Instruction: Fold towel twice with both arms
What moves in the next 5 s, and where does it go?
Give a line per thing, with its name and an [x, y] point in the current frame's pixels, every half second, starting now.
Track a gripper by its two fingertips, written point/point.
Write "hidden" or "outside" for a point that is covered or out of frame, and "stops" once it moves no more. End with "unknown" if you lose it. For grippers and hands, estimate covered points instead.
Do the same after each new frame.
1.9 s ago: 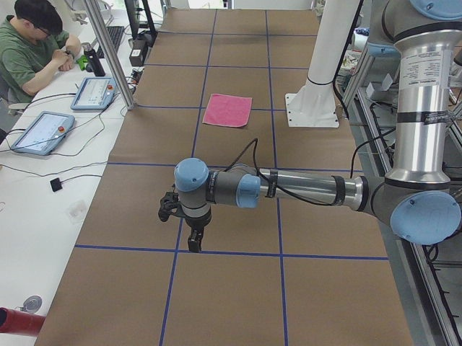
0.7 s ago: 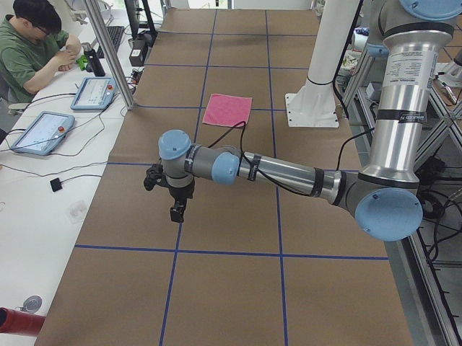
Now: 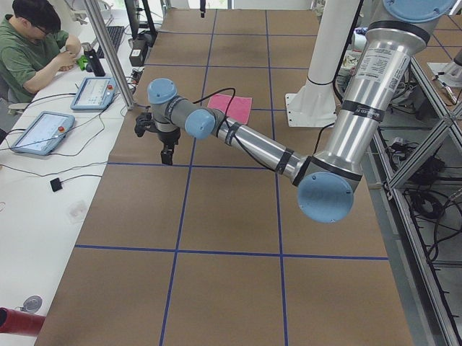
robot's left gripper: [169, 165]/[175, 146] [193, 141]/[193, 123] [212, 129]/[208, 113] [229, 121]/[224, 106] [238, 121]/[233, 106] [240, 125]/[236, 112] [240, 127]/[236, 115] [243, 127]/[239, 116] [246, 126]/[242, 117] [245, 126]/[242, 119] [244, 126]/[242, 121]
robot's right gripper: [204, 17]/[205, 13] [203, 29]/[206, 26] [208, 45]/[213, 44] [219, 57]/[224, 57] [230, 73]/[234, 72] [235, 79]/[238, 78] [238, 82]/[241, 81] stops

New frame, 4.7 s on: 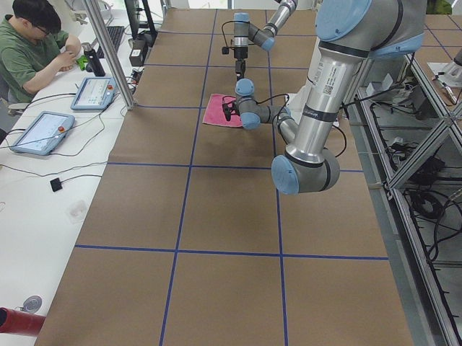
robot's right gripper: [239, 81]/[242, 80] [239, 81]/[242, 80] [239, 81]/[242, 80] [239, 81]/[243, 80] [242, 83]/[245, 81] [247, 89]/[251, 86] [250, 94]/[254, 91] [250, 96]/[254, 93] [249, 98]/[253, 96] stops

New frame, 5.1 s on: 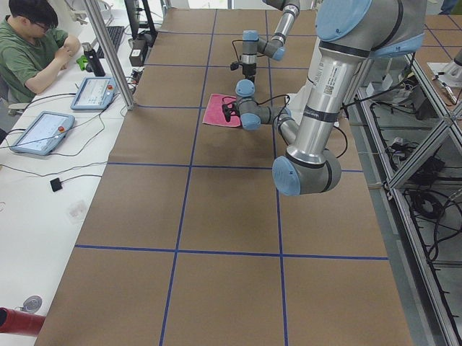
pink and grey towel: [227, 110] [227, 110] [227, 110] [227, 110] [227, 110] [227, 110] [227, 110] [225, 109] [221, 109] stops
robot's left gripper: [242, 124]/[242, 124] [242, 124]/[242, 124] [242, 124]/[242, 124] [242, 124]/[242, 124] [243, 124]/[243, 124] [242, 124]/[242, 123] [241, 122]/[241, 122] [236, 118]/[236, 118] [228, 114]/[228, 114] [222, 115]/[222, 115] [219, 112]/[219, 112]
robot's right gripper: [247, 98]/[250, 95] [247, 99]/[251, 96] [248, 99]/[251, 97] [248, 99]/[251, 97] [248, 99]/[251, 98] [249, 99]/[250, 98] [249, 98]/[249, 98] [244, 93]/[244, 93] [237, 89]/[237, 89] [231, 87]/[231, 87] [223, 87]/[223, 87]

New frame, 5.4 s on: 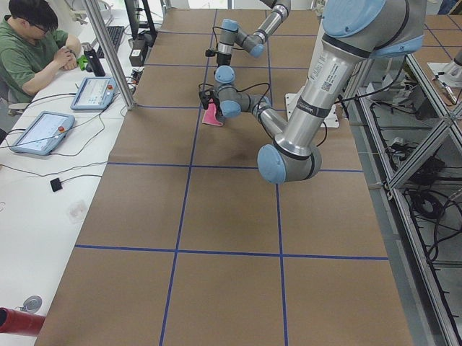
robot's left gripper: [218, 112]/[218, 112] [216, 114]/[216, 114] [215, 115]/[214, 115] [214, 115]/[214, 115] [212, 116]/[212, 116] [211, 116]/[211, 116] [211, 116]/[210, 115] [210, 116]/[210, 116] [208, 116]/[208, 116] [204, 117]/[204, 117] [203, 123]/[200, 117]
robot's right gripper: [219, 88]/[219, 88] [215, 86]/[215, 86] [214, 87]/[214, 87] [214, 88]/[214, 88] [214, 88]/[214, 88] [213, 89]/[213, 89] [210, 88]/[216, 87] stops

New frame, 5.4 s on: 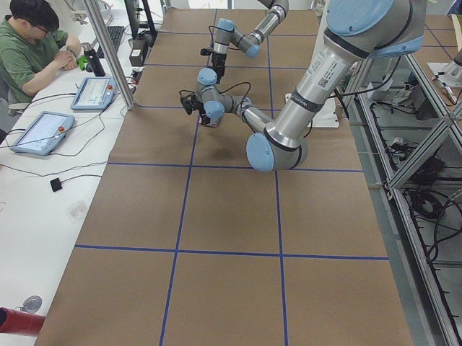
robot's left gripper: [203, 123]/[196, 111] [205, 119]/[201, 111] [208, 119]/[204, 111] [208, 119]/[203, 112] [208, 120]/[202, 110] [206, 120]/[200, 109] [205, 117]/[199, 106] [202, 117]/[196, 104] [200, 117]/[193, 103] [197, 115]/[190, 102] [190, 113]/[183, 100]
robot's right gripper: [209, 86]/[217, 84] [210, 85]/[217, 84] [210, 85]/[218, 83] [210, 85]/[218, 83] [210, 85]/[218, 83] [210, 85]/[217, 83] [209, 84]/[217, 83] [210, 82]/[218, 81] [211, 76]/[219, 75] [211, 72]/[219, 71] [211, 70]/[219, 69]

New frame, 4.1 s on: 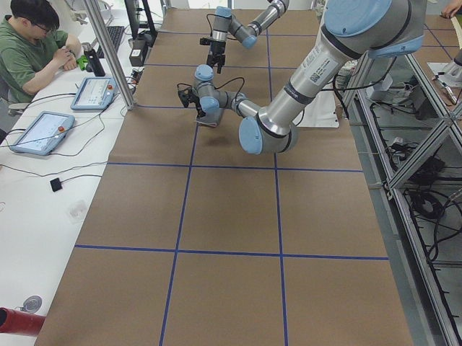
pink and grey towel: [212, 110] [212, 110] [212, 110] [212, 110] [212, 110] [212, 110] [212, 110] [212, 110] [212, 110] [216, 108] [222, 106]
robot's left gripper: [199, 116]/[192, 103] [196, 115]/[189, 102] [188, 113]/[181, 99] [184, 111]/[176, 97] [183, 117]/[176, 102] [183, 117]/[176, 102] [183, 117]/[176, 102] [183, 117]/[176, 102] [183, 117]/[176, 102] [183, 117]/[176, 102] [179, 115]/[172, 100]
robot's right gripper: [210, 75]/[219, 74] [211, 71]/[219, 70] [212, 71]/[220, 70] [216, 82]/[224, 80] [218, 88]/[226, 85] [216, 91]/[224, 88] [215, 94]/[223, 91] [217, 96]/[224, 92] [218, 97]/[223, 95] [220, 95]/[220, 95] [229, 86]/[229, 86]

